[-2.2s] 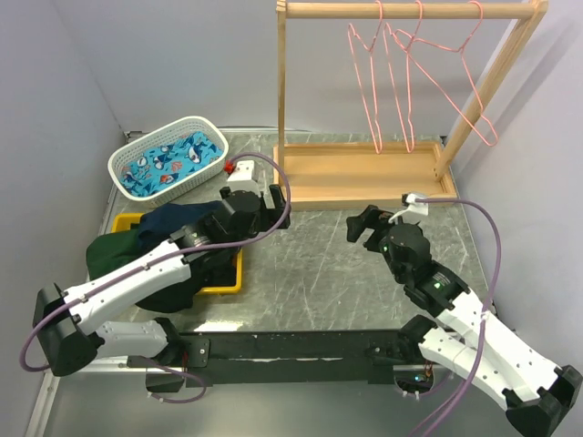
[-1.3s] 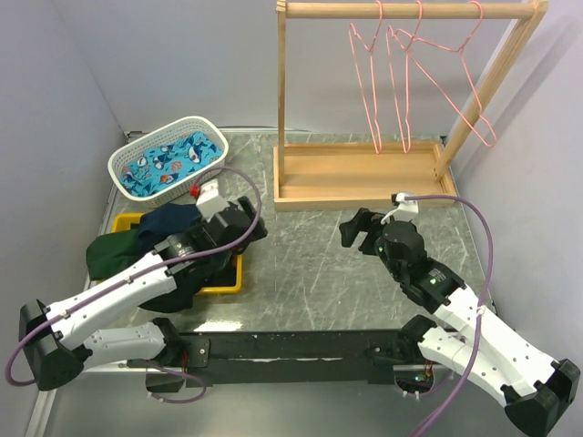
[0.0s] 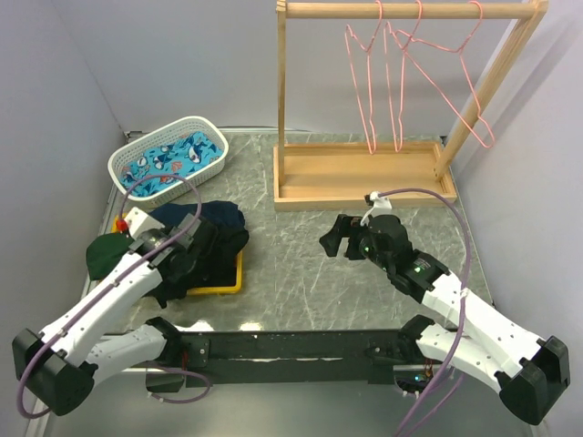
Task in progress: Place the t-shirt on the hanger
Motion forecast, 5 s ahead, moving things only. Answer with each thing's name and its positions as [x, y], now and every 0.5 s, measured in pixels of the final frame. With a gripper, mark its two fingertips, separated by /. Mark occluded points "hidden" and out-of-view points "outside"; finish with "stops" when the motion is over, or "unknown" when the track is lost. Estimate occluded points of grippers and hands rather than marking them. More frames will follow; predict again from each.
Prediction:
black t-shirt with daisy print: [193, 260] [176, 233] [179, 186] [199, 153] [244, 167] [298, 181] [311, 196] [321, 233] [318, 240] [316, 247] [314, 252]
robot's left gripper: [172, 250]/[172, 249] [130, 188]/[130, 187] [131, 100]/[132, 99] [165, 76]/[166, 75] [194, 95]/[194, 94] [244, 121]/[245, 121] [281, 87]/[282, 87] [278, 197]/[279, 197] [282, 223]/[305, 220] [255, 246]/[271, 246] [252, 264]/[272, 265]
robot's right gripper: [322, 239]/[348, 239] [318, 224]/[345, 224] [297, 213]/[320, 208] [235, 208]/[259, 195] [307, 168]/[307, 168] [378, 142]/[378, 142] [420, 118]/[420, 118] [367, 207]/[367, 207] [363, 240]/[377, 247] [355, 239]/[375, 243] [328, 265]/[348, 262]

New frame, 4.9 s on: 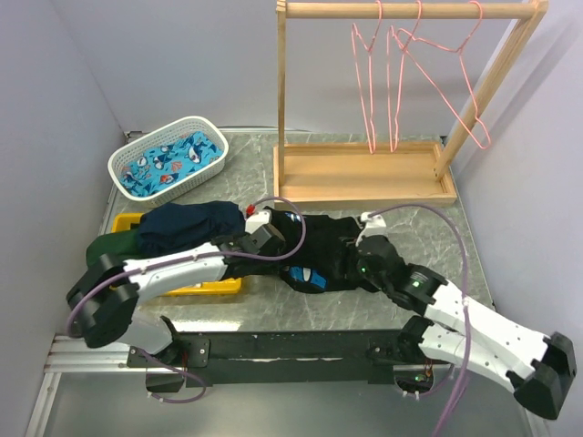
robot's left gripper: [252, 265]/[273, 265] [263, 250]/[266, 250] [264, 228]/[265, 228] [275, 188]/[275, 189] [289, 229]/[293, 229] [289, 215]/[294, 215] [287, 215]/[290, 215] [287, 211]/[289, 211] [284, 209]/[287, 209] [282, 206]/[284, 206] [280, 206]/[282, 206]
robot's right gripper: [330, 261]/[350, 259] [327, 270]/[350, 267] [342, 238]/[342, 238] [354, 208]/[354, 208] [344, 251]/[345, 251] [354, 222]/[373, 225] [366, 127]/[387, 131] [357, 102]/[375, 105] [362, 100]/[371, 101] [365, 96]/[365, 96] [371, 88]/[371, 88]

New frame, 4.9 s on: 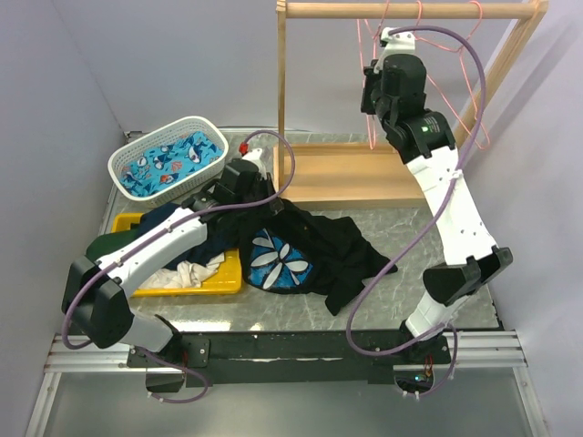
pink wire hanger: [370, 74] [373, 102] [350, 198] [339, 243] [335, 239] [321, 242] [305, 240] [283, 242] [271, 240] stops
robot's left gripper: [280, 206]/[282, 206] [275, 204]/[276, 204] [272, 201]/[273, 201] [271, 198]/[272, 198] [272, 195]/[273, 195] [262, 200]/[263, 200] [267, 213]/[268, 213] [257, 227]/[262, 229] [244, 222]/[262, 231] [255, 206]/[276, 215] [266, 200]/[285, 209]
robot's right gripper: [370, 89]/[370, 89] [371, 123]/[371, 123] [350, 231]/[350, 231] [348, 263]/[348, 263] [343, 256]/[343, 256] [329, 261]/[329, 261] [313, 257]/[313, 257] [287, 259]/[287, 259] [276, 257]/[276, 257] stops

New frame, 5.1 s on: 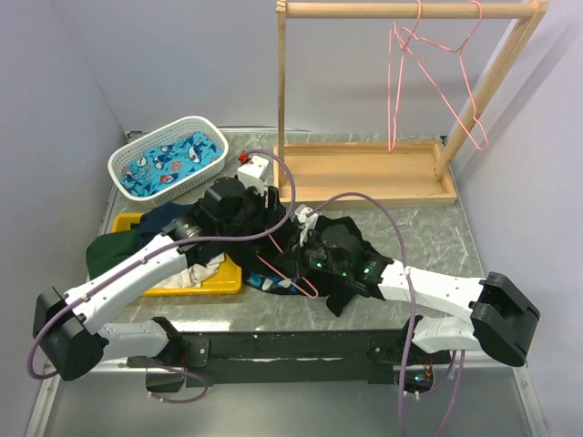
pink wire hanger: [269, 242] [269, 242] [267, 235] [262, 232] [261, 239] [260, 253] [258, 255] [254, 248] [257, 233] [264, 237] [264, 245]
robot's left gripper: [266, 201]/[285, 209] [263, 199]/[282, 206] [251, 198]/[271, 205] [247, 205]/[263, 212] [250, 215]/[263, 223] [256, 224]/[266, 232] [257, 227]/[264, 233] [252, 223]/[258, 227] [240, 215]/[245, 218] [234, 213]/[234, 214] [240, 225]/[240, 225]
robot's right gripper: [273, 260]/[273, 260] [273, 259]/[276, 257] [298, 243]/[316, 235] [304, 252]/[318, 251] [303, 246]/[321, 242] [290, 254]/[308, 250] [289, 259]/[306, 252] [305, 249]/[305, 249] [325, 238]/[325, 238] stops

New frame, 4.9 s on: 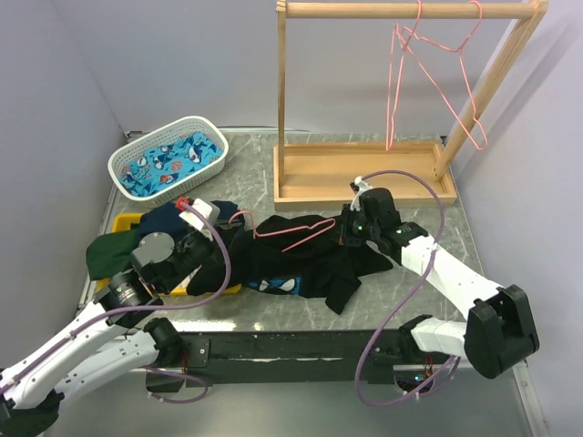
pink wire hanger: [264, 244] [261, 255] [261, 258] [263, 261] [264, 261] [263, 274] [263, 278] [262, 275] [262, 271] [257, 266] [250, 260]
robot's left gripper: [240, 223]/[241, 223] [240, 234]/[240, 234] [240, 235]/[241, 235] [248, 235]/[248, 235] [250, 235]/[251, 235] [238, 230]/[252, 238] [238, 240]/[251, 245] [242, 247]/[257, 252] [260, 246]/[261, 247] [251, 241]/[252, 241] [240, 235]/[241, 235]
robot's right gripper: [330, 236]/[330, 236] [330, 242]/[334, 242] [330, 236]/[341, 235] [268, 222]/[277, 214] [252, 232]/[257, 223] [250, 231]/[250, 231] [249, 235]/[249, 235] [246, 230]/[246, 230] [243, 228]/[243, 228] [309, 216]/[329, 212] [335, 258]/[345, 259]

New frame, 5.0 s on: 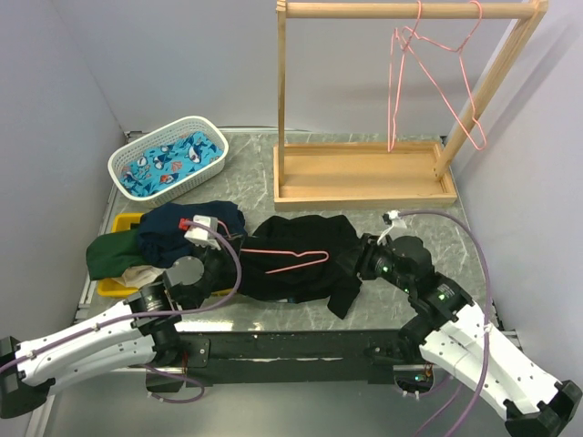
black t-shirt with daisy print: [293, 260] [293, 260] [293, 260] [292, 260] [290, 260] [291, 260] [295, 246] [281, 226] [269, 232] [275, 238] [280, 244]
pink wire hanger: [251, 260] [249, 258] [248, 257] [247, 255] [250, 257] [254, 259] [256, 229] [255, 184] [259, 179] [260, 184] [270, 194]
robot's left gripper: [240, 235]/[241, 235] [237, 232]/[239, 232] [237, 232]/[239, 232] [235, 231]/[237, 231] [237, 233]/[238, 233] [247, 236]/[248, 237] [267, 201]/[269, 202] [263, 146]/[265, 148] [267, 153]/[268, 154] [276, 156]/[277, 158] [299, 175]/[299, 177]
robot's right gripper: [335, 258]/[345, 259] [307, 276]/[318, 276] [298, 269]/[314, 269] [314, 272]/[314, 272] [334, 246]/[334, 246] [341, 225]/[341, 225] [303, 177]/[303, 177] [324, 132]/[331, 131] [335, 201]/[363, 191] [333, 214]/[356, 196] [317, 239]/[326, 227]

